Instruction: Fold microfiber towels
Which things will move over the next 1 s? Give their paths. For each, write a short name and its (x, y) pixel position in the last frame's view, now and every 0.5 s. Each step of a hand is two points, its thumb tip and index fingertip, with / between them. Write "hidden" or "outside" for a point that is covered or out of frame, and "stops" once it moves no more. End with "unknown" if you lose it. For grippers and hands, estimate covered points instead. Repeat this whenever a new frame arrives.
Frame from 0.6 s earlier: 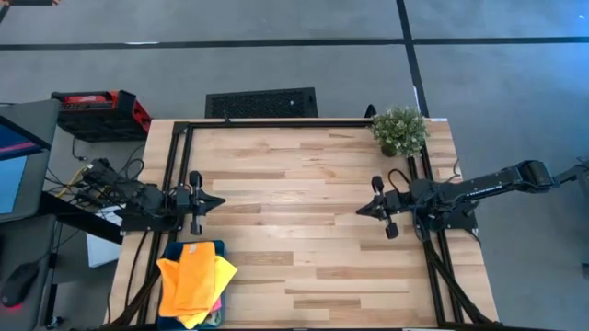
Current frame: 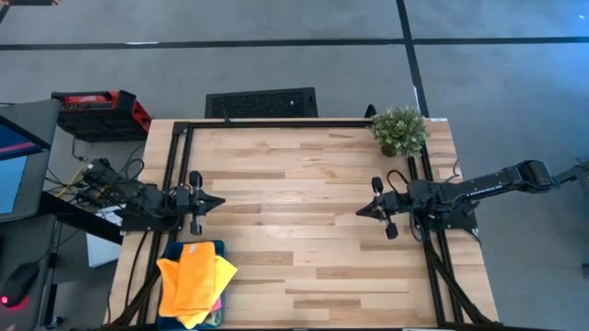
human hand: outside (0, 284)/(16, 271) (5, 288)/(27, 277)

